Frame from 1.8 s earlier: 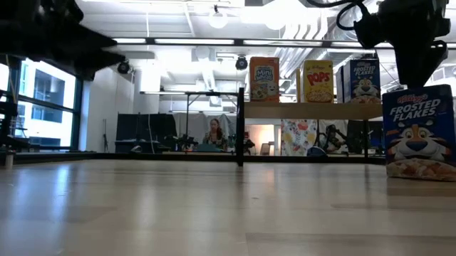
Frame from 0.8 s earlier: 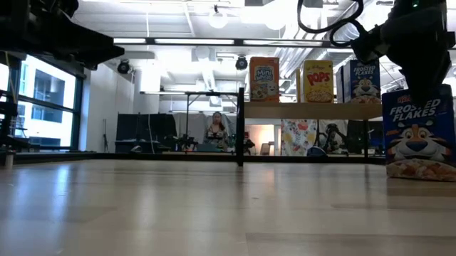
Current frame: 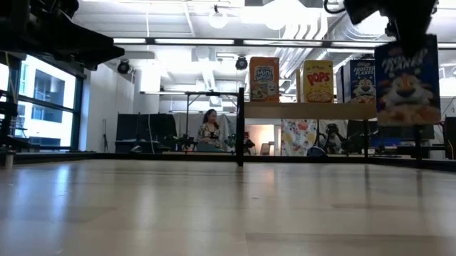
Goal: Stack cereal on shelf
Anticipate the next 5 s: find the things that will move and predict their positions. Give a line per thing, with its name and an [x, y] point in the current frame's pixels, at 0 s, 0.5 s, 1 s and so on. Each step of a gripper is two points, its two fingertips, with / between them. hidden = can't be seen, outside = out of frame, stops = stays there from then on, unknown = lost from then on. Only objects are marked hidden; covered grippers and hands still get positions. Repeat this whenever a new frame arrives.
blue Frosted Flakes cereal box: [408, 82] [373, 64] [364, 67] [355, 68] [352, 64] [354, 66] [353, 69] [350, 75] stops
robot's right gripper: [409, 60]/[409, 65] [378, 42]/[376, 49] [366, 57]/[364, 61] [358, 48]/[357, 53] [357, 50]/[356, 54] [359, 51]/[358, 54] [357, 56]/[356, 58] [354, 62]/[353, 64] [354, 63]/[353, 65] [353, 62]/[352, 63] [349, 55]/[349, 56]

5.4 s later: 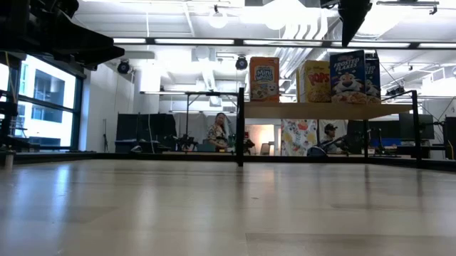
robot's right gripper: [344, 47]/[345, 48] [329, 35]/[333, 41] [306, 42]/[319, 45] [301, 50]/[319, 50] [304, 77]/[324, 79] [308, 82]/[328, 84] [319, 84]/[340, 85] [332, 84]/[355, 83] [342, 84]/[365, 82] [342, 85]/[365, 83] [344, 88]/[367, 84]

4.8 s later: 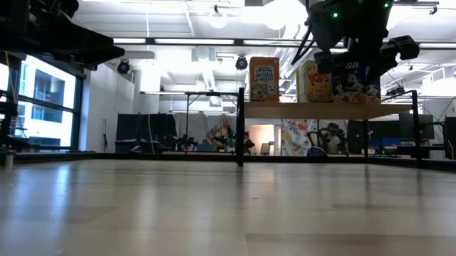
robot's right gripper: [344, 87]/[366, 84] [336, 83]/[359, 82] [306, 73]/[326, 75] [304, 36]/[318, 35] [315, 31]/[320, 35] [320, 39]/[324, 43] [347, 40]/[349, 44] [355, 45]/[352, 48] [347, 49]/[342, 52] [344, 58]/[339, 60] [347, 62]/[342, 64]

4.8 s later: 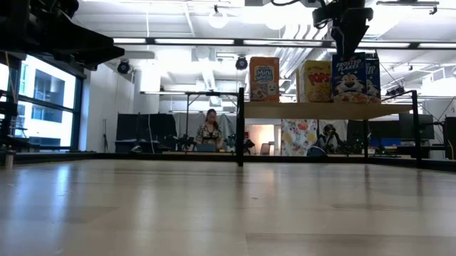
blue Frosted Flakes cereal box: [349, 78] [349, 78] [350, 77] [353, 69] [360, 69] [368, 72] [375, 74] [374, 76] [371, 77] stops
robot's right gripper: [346, 62]/[341, 64] [348, 63]/[344, 64] [348, 63]/[345, 64] [353, 54]/[349, 55] [372, 53]/[367, 55] [374, 53]/[368, 53] [376, 57]/[369, 57] [377, 60]/[369, 60] [374, 60]/[367, 60] stops

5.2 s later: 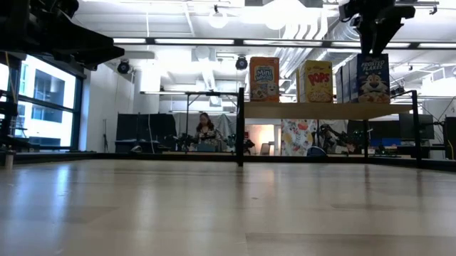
robot's left gripper: [124, 52]/[115, 44] [125, 52]/[115, 44] [124, 52]/[115, 44] [124, 52]/[115, 44] [125, 51]/[115, 43] [126, 41]/[117, 31] [124, 14]/outside outside outside outside outside
robot's right gripper: [375, 59]/[365, 58] [368, 42]/[361, 42] [355, 15]/[354, 18] [356, 1]/[355, 8] outside outside stops

